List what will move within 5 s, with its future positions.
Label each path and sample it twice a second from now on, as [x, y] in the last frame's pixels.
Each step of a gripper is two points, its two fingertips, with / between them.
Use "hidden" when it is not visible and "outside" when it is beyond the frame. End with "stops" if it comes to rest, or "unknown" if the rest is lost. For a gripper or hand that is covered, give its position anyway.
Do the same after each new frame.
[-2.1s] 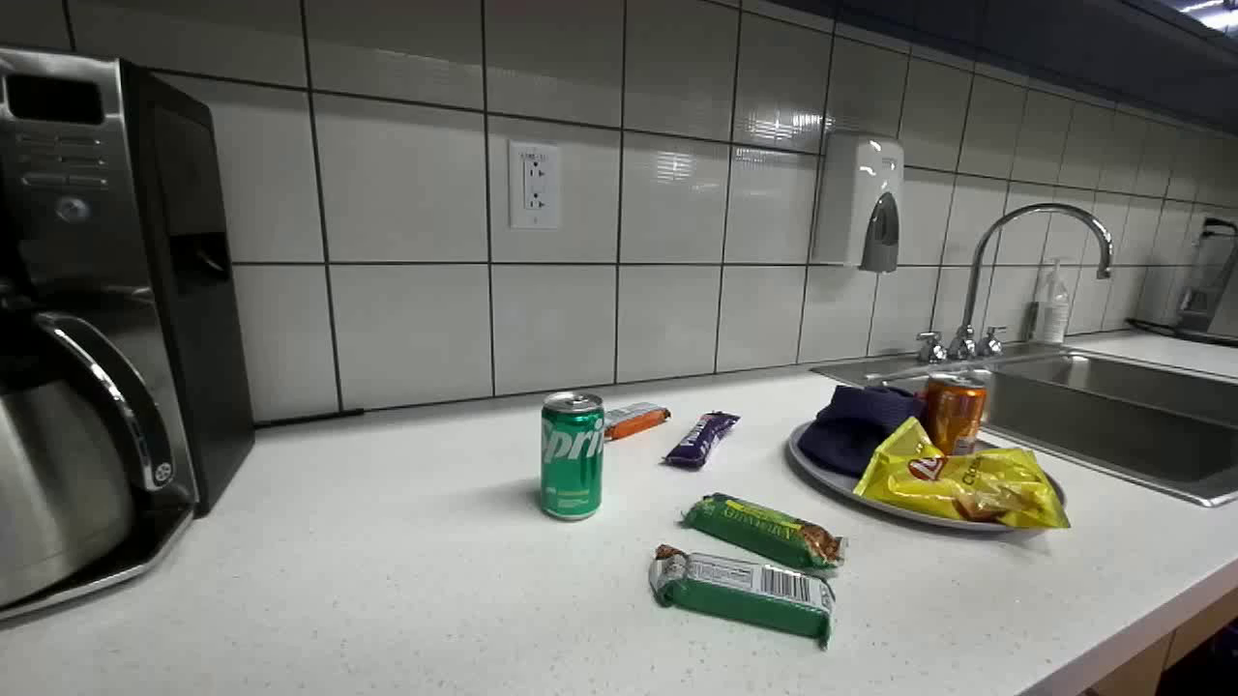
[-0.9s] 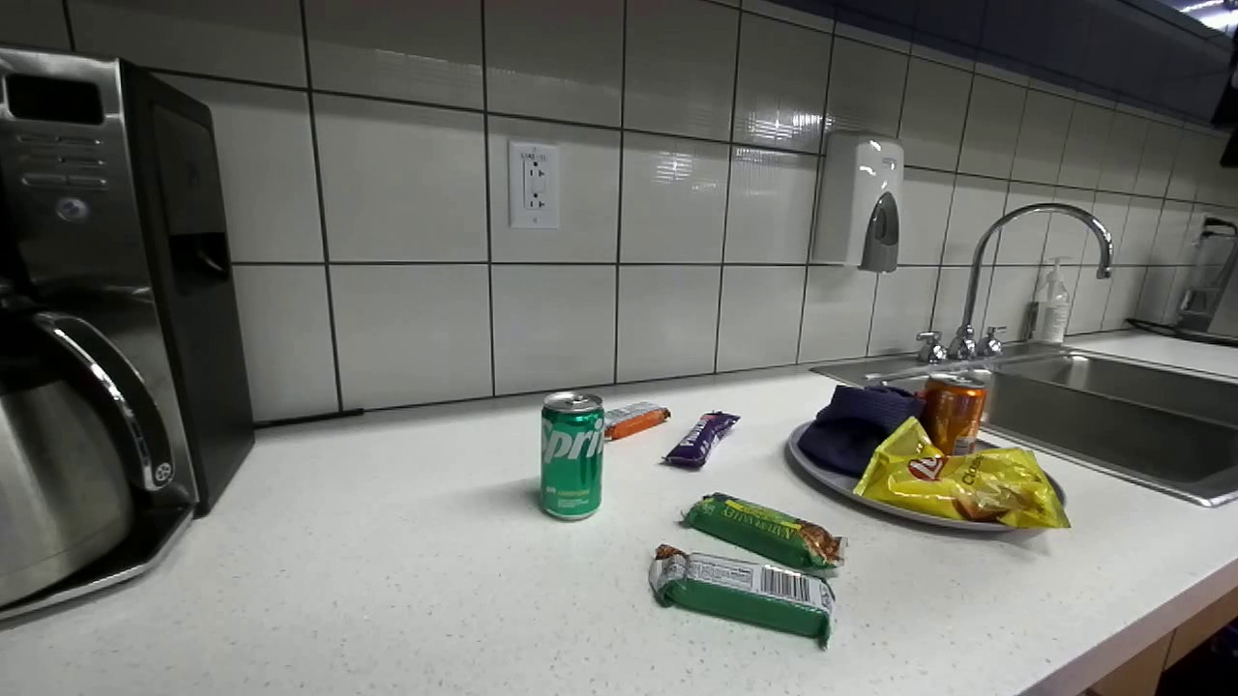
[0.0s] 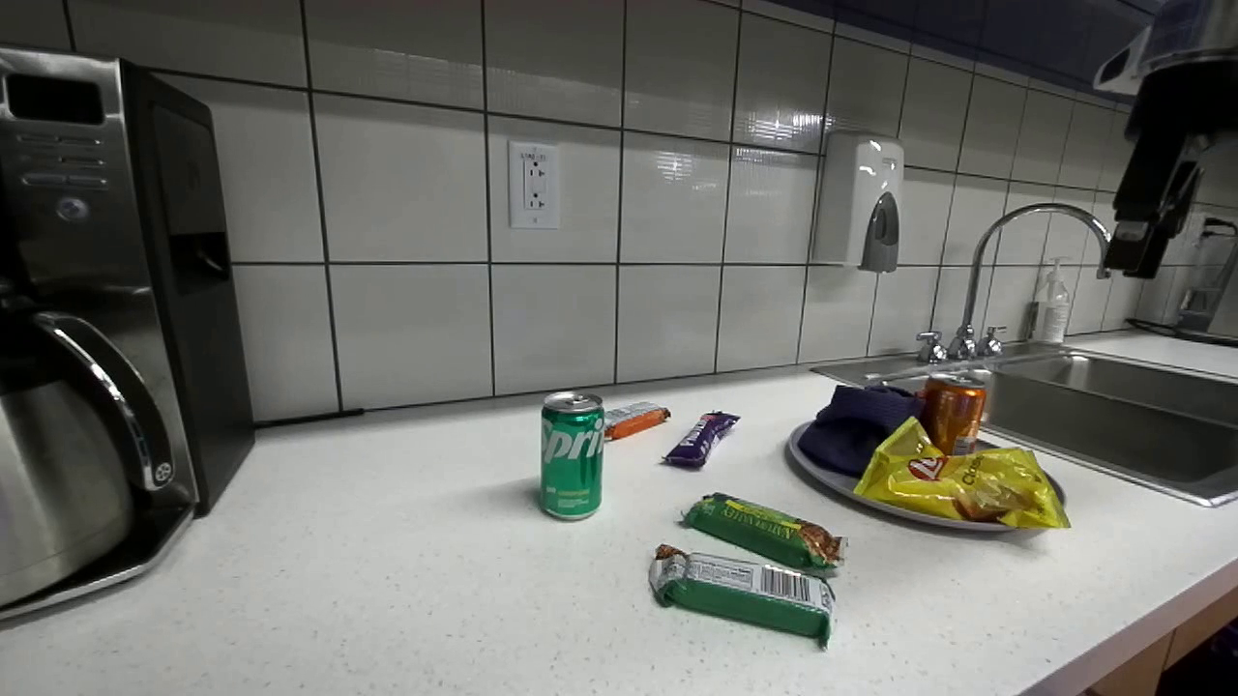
orange soda can: [950, 418] [950, 418] [950, 418] [950, 418] [950, 418] [950, 418] [950, 418] [950, 418] [950, 418] [950, 410] [963, 391]
gripper: [1135, 277]/[1125, 272] [1097, 316]/[1083, 320] [1061, 352]/[1046, 363] [1018, 369]/[1002, 384] [986, 374]/[967, 391] [963, 382]/[939, 395] [960, 389]/[934, 403] [960, 396]/[937, 408] [957, 402]/[940, 411] [954, 392]/[936, 400] [970, 368]/[951, 374]

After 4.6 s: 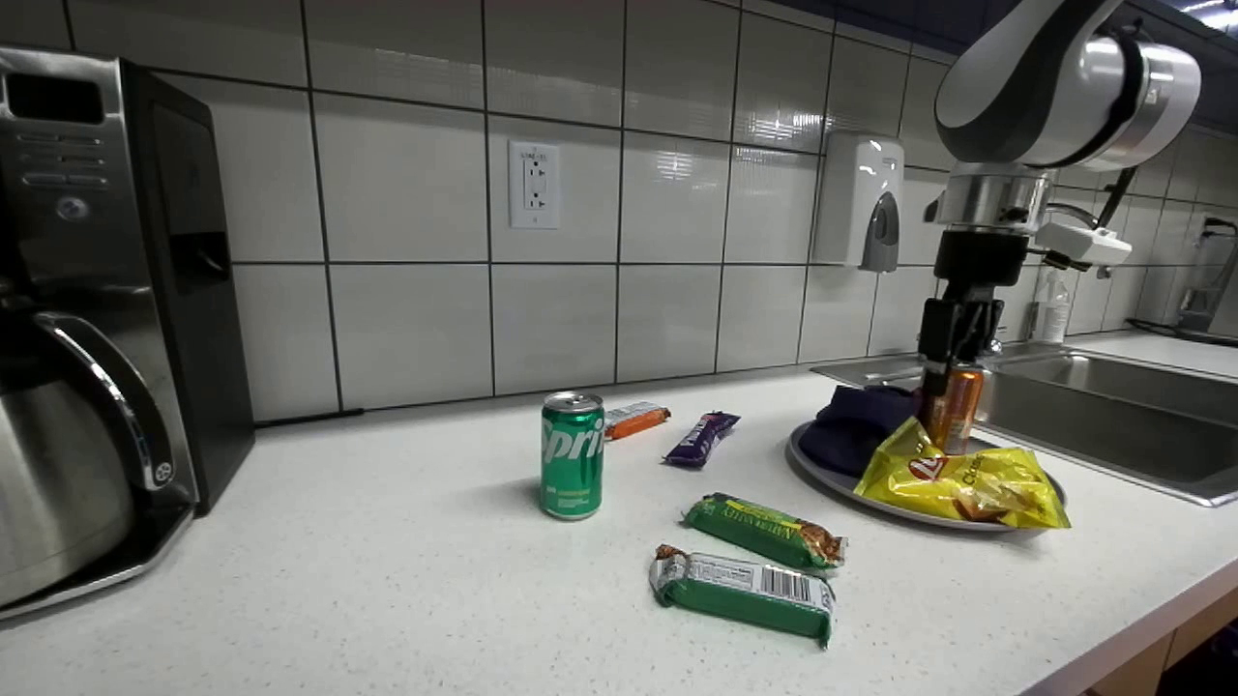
orange soda can: [950, 408] [966, 386] [1003, 373] [1042, 371] [1083, 387] [1123, 402] [1150, 422] [1162, 445] [1158, 454] stops
gripper: [955, 387]/[936, 395] [976, 364]/[956, 370] [1009, 348]/[988, 352] [1059, 347]/[1036, 351] [1098, 354]/[1076, 359] [1142, 377]/[1120, 383] [1157, 397]/[1135, 403] [1174, 422]/[1155, 431] [1164, 427]/[1143, 438] [1161, 423]/[1138, 435] [1163, 406]/[1132, 422]

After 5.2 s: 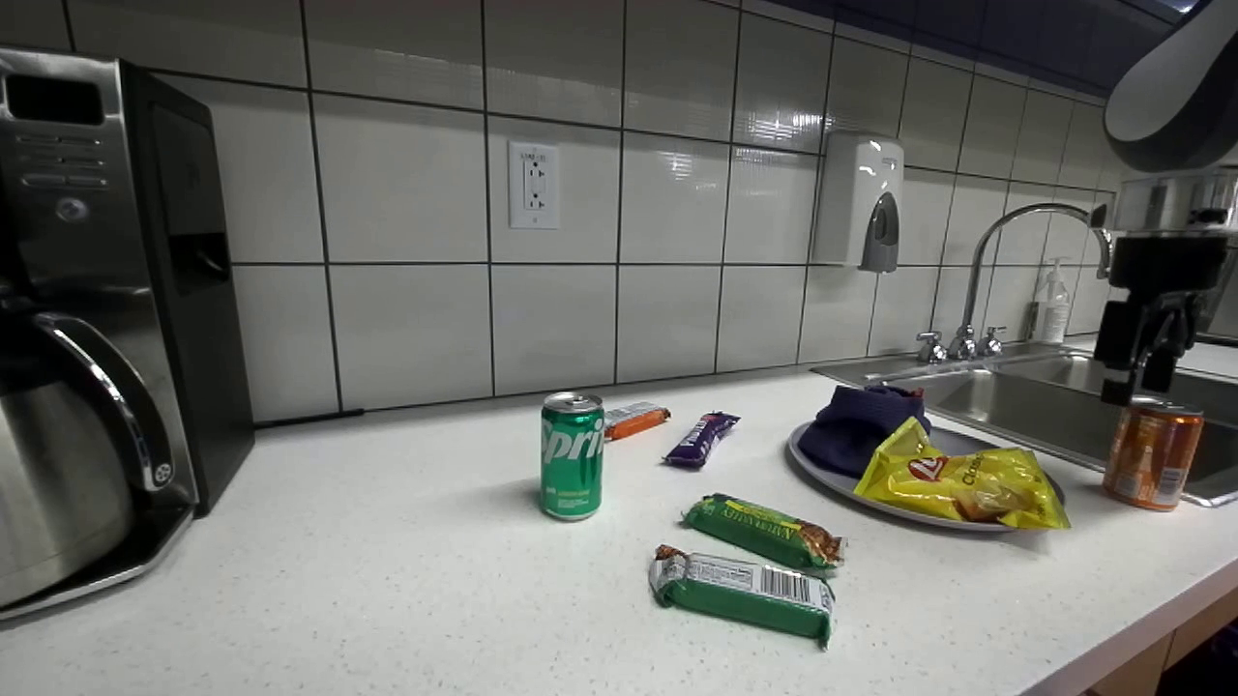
gripper: [1151, 389]/[1120, 404] [1089, 328]/[1057, 339] [1073, 319]/[1042, 327] [1073, 319]/[1042, 327] [1069, 326]/[1026, 333] [1044, 346]/[986, 352] [996, 360]/[930, 361] [963, 377]/[889, 372] [932, 394]/[857, 387] [928, 424]/[852, 417] [929, 434]/[853, 427]

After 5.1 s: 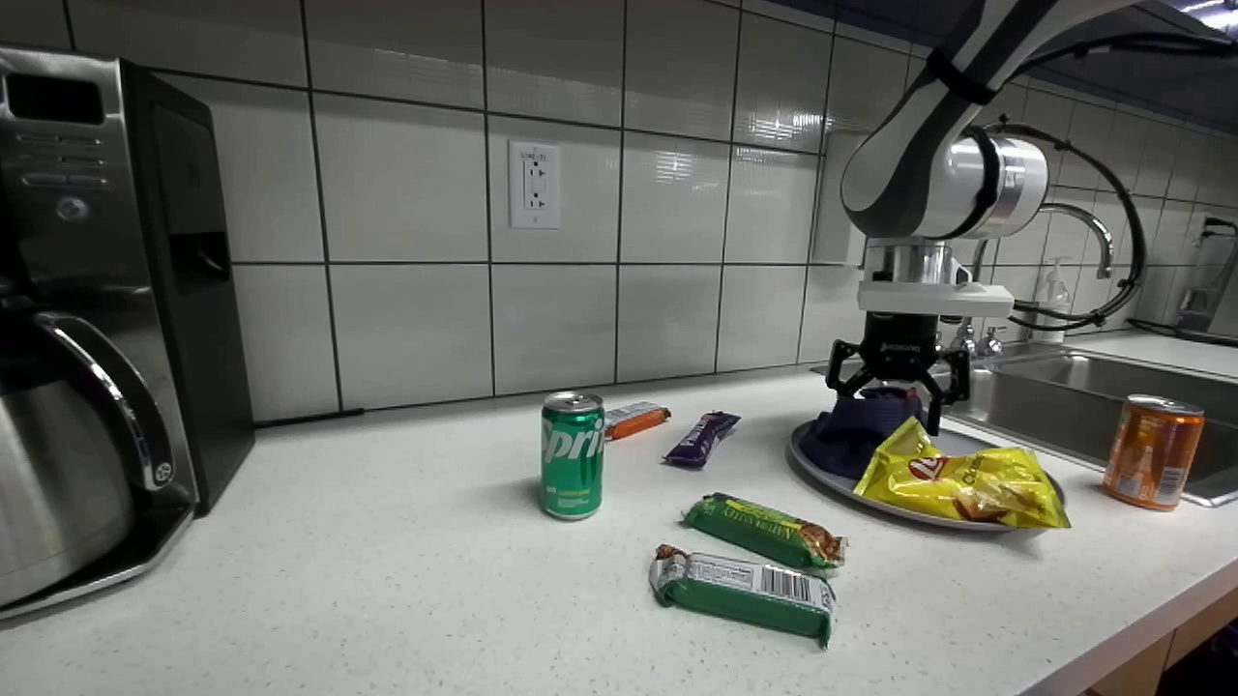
dark blue cloth: [863, 431] [869, 433] [872, 433] [872, 431] [871, 415] [869, 381] [870, 364] [865, 354] [851, 354] [844, 368] [845, 380]
gripper: [929, 434]/[853, 427] [910, 439]/[865, 435] [888, 437]/[879, 436] [886, 432]/[878, 431] [883, 404]/[874, 403] [873, 360]/[864, 359] [875, 343]/[867, 342] [870, 335]/[862, 334] [854, 335]/[847, 334] [847, 349]/[840, 348] [849, 371]/[842, 370]

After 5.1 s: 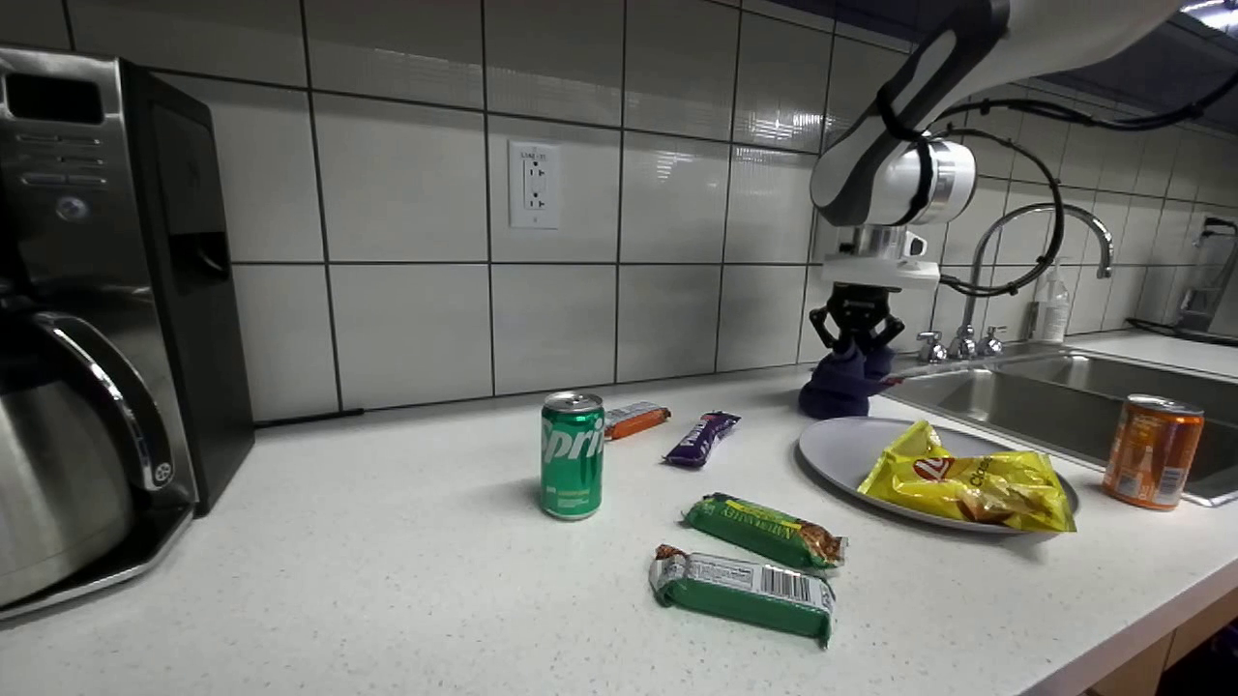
gripper: [850, 377]/[843, 376] [858, 392]/[844, 390] [876, 380]/[828, 376] [900, 360]/[838, 355] [931, 354]/[865, 350] [952, 359]/[890, 356] [973, 369]/[925, 370] [991, 379]/[975, 390] [992, 393]/[1017, 411] [993, 408]/[1029, 427] [993, 408]/[1029, 427]

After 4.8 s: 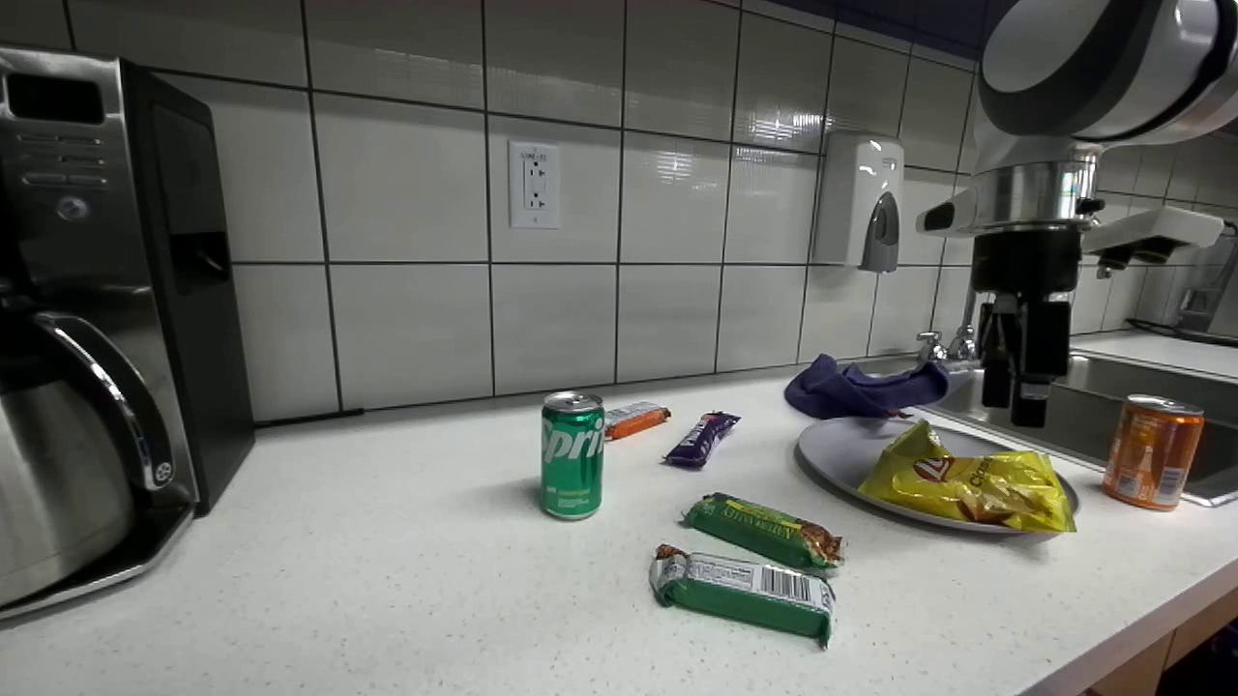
yellow chip bag: [965, 483] [965, 483] [963, 483] [961, 482] [959, 481] [953, 481] [943, 472] [927, 450] [911, 427] [876, 402] [843, 398]
gripper: [993, 408]/[1029, 427] [993, 413]/[1030, 432] [970, 423]/[1016, 447] [953, 449]/[1001, 478] [937, 452]/[980, 480] [942, 463]/[957, 474] [948, 467]/[949, 467] [936, 450]/[936, 450] [907, 418]/[907, 418] [874, 393]/[874, 393] [839, 390]/[839, 390]

